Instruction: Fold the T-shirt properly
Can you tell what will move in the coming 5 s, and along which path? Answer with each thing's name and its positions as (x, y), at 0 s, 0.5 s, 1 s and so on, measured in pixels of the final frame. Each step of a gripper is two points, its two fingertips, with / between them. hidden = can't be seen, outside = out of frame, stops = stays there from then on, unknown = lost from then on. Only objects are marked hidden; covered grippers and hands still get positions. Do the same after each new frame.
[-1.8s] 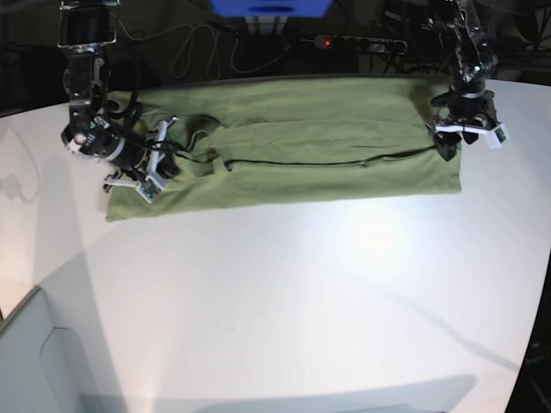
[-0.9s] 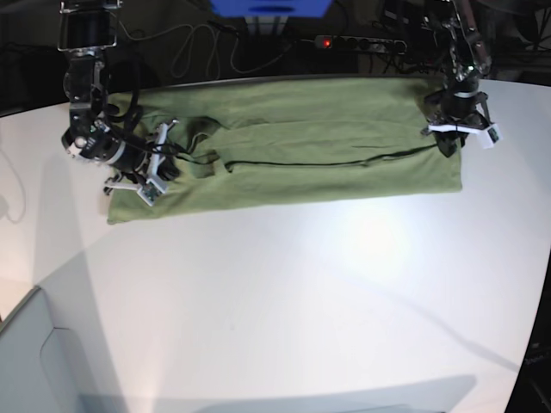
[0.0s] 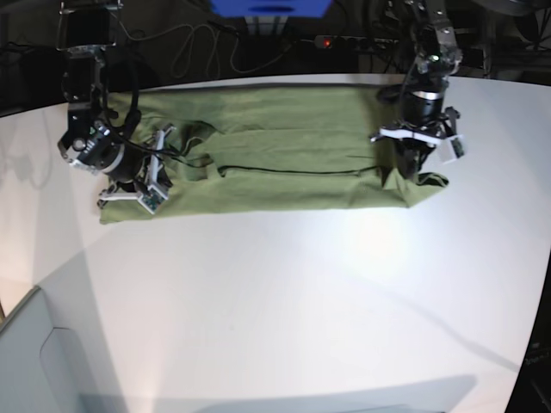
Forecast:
green T-shirt: (260, 151) (232, 153) (221, 152) (217, 152) stops
robot's left gripper: (425, 174)/(424, 175) (325, 193)/(323, 193) (249, 187)/(246, 187) (230, 187)/(228, 186) (237, 195)/(220, 190) (307, 175)/(289, 171) (218, 142)/(204, 133) (284, 183)/(268, 176) (236, 208)/(221, 202) (257, 171)/(242, 163) (191, 141)/(178, 130)
robot's right gripper: (163, 196)/(162, 197) (133, 203)/(132, 204) (115, 200)/(114, 201) (112, 197)/(111, 198) (112, 197)/(111, 198) (112, 198)/(111, 199) (105, 200)/(104, 200) (97, 200)/(96, 201) (95, 198)/(94, 198) (68, 192)/(50, 198) (73, 189)/(48, 197)

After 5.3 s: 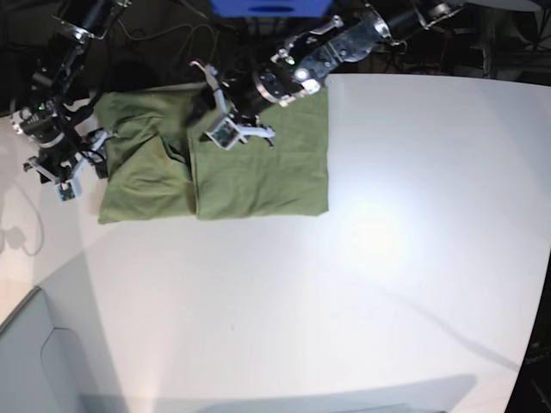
green T-shirt: (216, 152) (216, 153) (215, 154) (215, 154) (215, 154) (214, 155) (214, 155) (215, 155) (223, 156) (232, 158) (252, 158)
robot's left gripper: (206, 149)/(193, 137) (315, 166)/(299, 161) (317, 160)/(301, 155) stops
robot's right gripper: (94, 184)/(69, 190) (97, 178)/(70, 177) (110, 179)/(83, 177) (105, 190)/(78, 188) (111, 192)/(83, 191) (113, 176)/(87, 174) (116, 165)/(89, 165) (121, 162)/(104, 163) (116, 164)/(115, 164) (121, 183)/(120, 183) (214, 189)/(212, 190)

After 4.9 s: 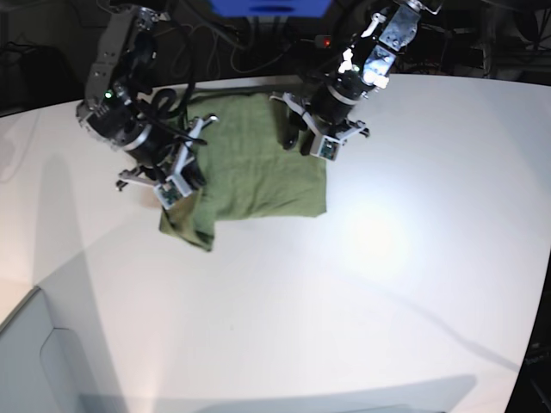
green T-shirt: (239, 159) (266, 157) (269, 157) (271, 155) stops
robot's left gripper: (314, 157)/(299, 152) (315, 157)/(299, 152) (314, 150)/(299, 146) (311, 146)/(296, 141) (310, 144)/(294, 140) (307, 148)/(291, 143) (353, 137)/(337, 135) (406, 152)/(390, 152) (432, 153)/(416, 155) (440, 153)/(425, 156) (435, 166)/(410, 174)
robot's right gripper: (189, 193)/(188, 193) (288, 175)/(287, 176) (298, 188)/(297, 189) (304, 194)/(303, 195) (316, 183)/(298, 201) (250, 197)/(224, 217) (256, 167)/(232, 184) (281, 153)/(280, 154) (299, 118)/(298, 119) (283, 114)/(282, 115) (295, 92)/(282, 122)

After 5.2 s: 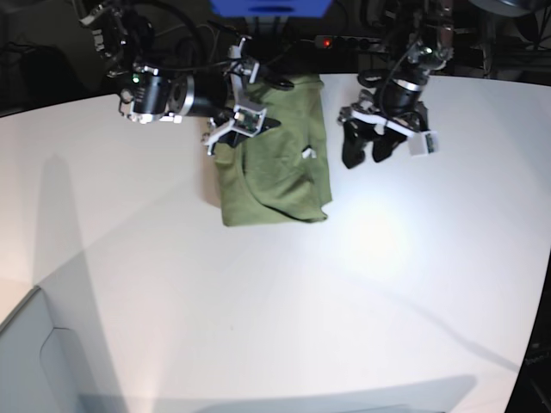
green T-shirt: (272, 152) (272, 152) (272, 153) (272, 153) (276, 152) (281, 150) (292, 148) stops
robot's left gripper: (394, 161)/(370, 168) (344, 142)/(320, 148) (331, 154)/(306, 158) (311, 152)/(293, 154) (306, 150)/(299, 151) (321, 144)/(320, 144) (344, 143)/(343, 143) (344, 137)/(343, 138) (361, 139)/(329, 145) (423, 134)/(392, 143) (459, 113)/(429, 125)
robot's right gripper: (289, 102)/(275, 132) (245, 137)/(225, 162) (243, 137)/(223, 162) (243, 138)/(223, 163) (243, 138)/(223, 163) (242, 138)/(222, 163) (242, 138)/(222, 163) (243, 137)/(223, 162) (244, 138)/(224, 164) (255, 189)/(254, 189) (271, 222)/(271, 222)

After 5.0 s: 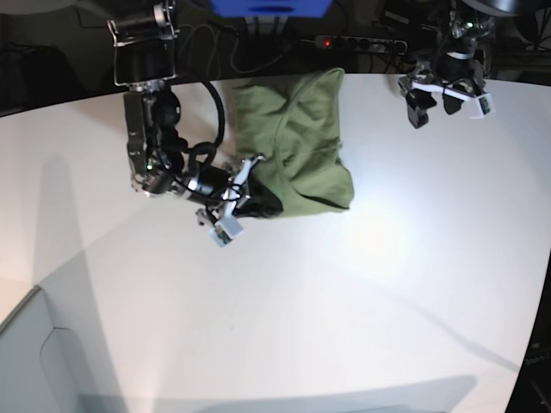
green T-shirt: (291, 146) (288, 146) (288, 146) (289, 146) (289, 146) (288, 146) (288, 146) (288, 146) (288, 146) (285, 145) (271, 149)
robot's left gripper: (459, 113)/(429, 125) (460, 117)/(430, 130) (463, 112)/(434, 125) (479, 120)/(451, 134) (480, 125)/(452, 140) (480, 126)/(452, 141) (475, 122)/(448, 137) (411, 148)/(379, 157) (367, 132)/(336, 140) (343, 130)/(334, 132) (329, 140)/(326, 140)
robot's right gripper: (271, 222)/(271, 222) (244, 215)/(243, 215) (249, 189)/(248, 190) (241, 177)/(240, 177) (251, 132)/(250, 133) (247, 138)/(246, 139) (269, 124)/(268, 124) (277, 133)/(276, 133) (245, 137)/(245, 138) (193, 154)/(192, 154) (117, 168)/(117, 168)

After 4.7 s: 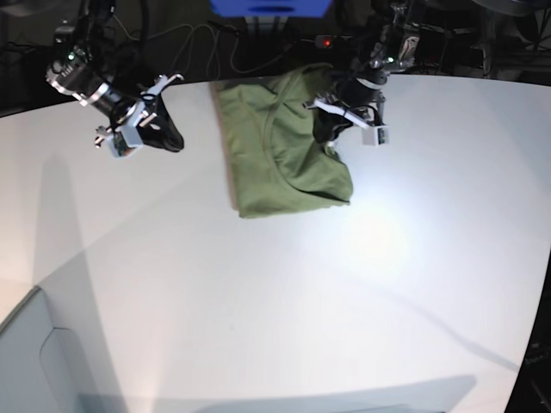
green T-shirt: (284, 145) (262, 152) (240, 159) (226, 169) (239, 178) (250, 188) (251, 193) (251, 192) (259, 191) (266, 189) (270, 188)
robot's left gripper: (336, 128)/(333, 129) (310, 148)/(307, 147) (273, 174)/(272, 171) (242, 210)/(243, 207) (241, 234)/(246, 203) (282, 303)/(270, 265) (413, 270)/(383, 243) (521, 162)/(486, 160) (516, 127)/(483, 127) (482, 85)/(478, 85) (428, 13)/(428, 13)
robot's right gripper: (172, 156)/(172, 157) (95, 166)/(95, 166) (85, 155)/(84, 155) (79, 135)/(78, 135) (84, 134)/(84, 134) (100, 160)/(99, 160) (136, 204)/(136, 204) (164, 213)/(163, 214) (189, 168)/(189, 168) (134, 150)/(134, 150) (124, 28)/(124, 28)

